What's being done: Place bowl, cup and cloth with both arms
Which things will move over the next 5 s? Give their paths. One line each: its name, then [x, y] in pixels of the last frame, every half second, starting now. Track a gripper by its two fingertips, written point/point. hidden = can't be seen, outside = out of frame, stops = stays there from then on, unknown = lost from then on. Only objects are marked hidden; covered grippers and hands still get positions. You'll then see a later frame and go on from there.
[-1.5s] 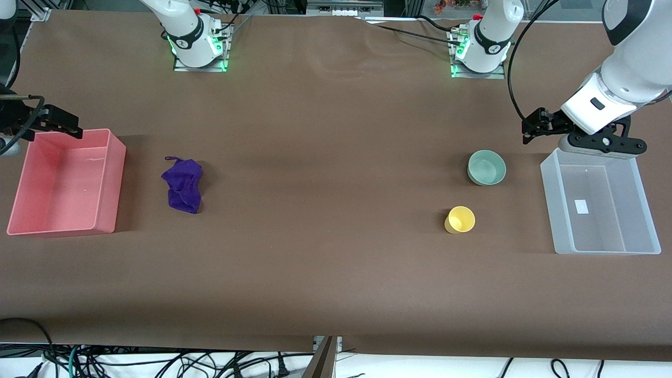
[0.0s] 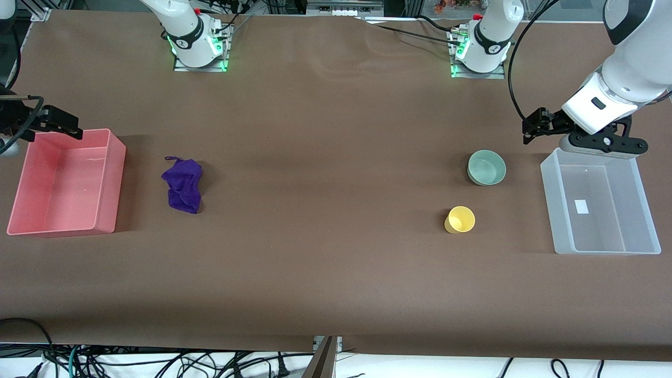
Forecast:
purple cloth: [184, 185] [184, 185] [184, 185] [184, 185] [184, 185] [184, 185] [184, 185] [184, 186] [159, 179] [100, 161] [64, 158]
green bowl: [486, 167] [486, 167] [486, 167] [486, 167] [486, 167] [486, 167] [486, 167] [488, 166] [517, 164] [576, 165] [582, 184]
robot's left gripper: [526, 141]/[566, 146] [526, 141]/[566, 146] [526, 141]/[566, 146] [525, 139]/[565, 144] [508, 157]/[543, 165] [487, 170]/[513, 185] [493, 173]/[508, 189] [496, 180]/[497, 181] [527, 176]/[527, 176] [598, 178]/[599, 179] [599, 201]/[599, 202]
robot's right gripper: [35, 138]/[79, 135] [36, 138]/[80, 136] [38, 140]/[81, 137] [60, 159]/[101, 156] [121, 188]/[155, 183] [156, 185]/[185, 183] [174, 181]/[202, 181] [185, 180]/[201, 179] [174, 180]/[175, 180] [87, 154]/[89, 154] [42, 150]/[45, 150]

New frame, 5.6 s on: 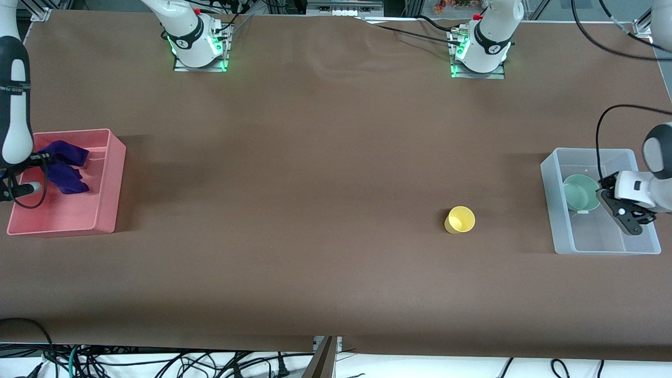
purple cloth: [65, 167] [75, 168] [81, 168] stops
yellow cup: [460, 219] [460, 219] [460, 219] [464, 218] [504, 206] [545, 193] [580, 183] [590, 182] stops
robot's left gripper: [600, 192]/[616, 211] [552, 185]/[583, 205] [486, 222]/[516, 229] [458, 223]/[482, 225] [466, 225]/[470, 225] [519, 204]/[520, 204] [612, 181]/[613, 182] [595, 180]/[596, 181] [592, 178]/[611, 188] [600, 165]/[633, 182] [569, 150]/[609, 159]
robot's right gripper: [50, 161]/[52, 161] [62, 162]/[63, 161] [67, 167]/[79, 165] [24, 169]/[55, 161] [32, 164]/[67, 154] [58, 151]/[96, 145] [66, 147]/[105, 141] [40, 148]/[82, 143] [43, 145]/[85, 143] [44, 143]/[86, 142] [45, 136]/[87, 136]

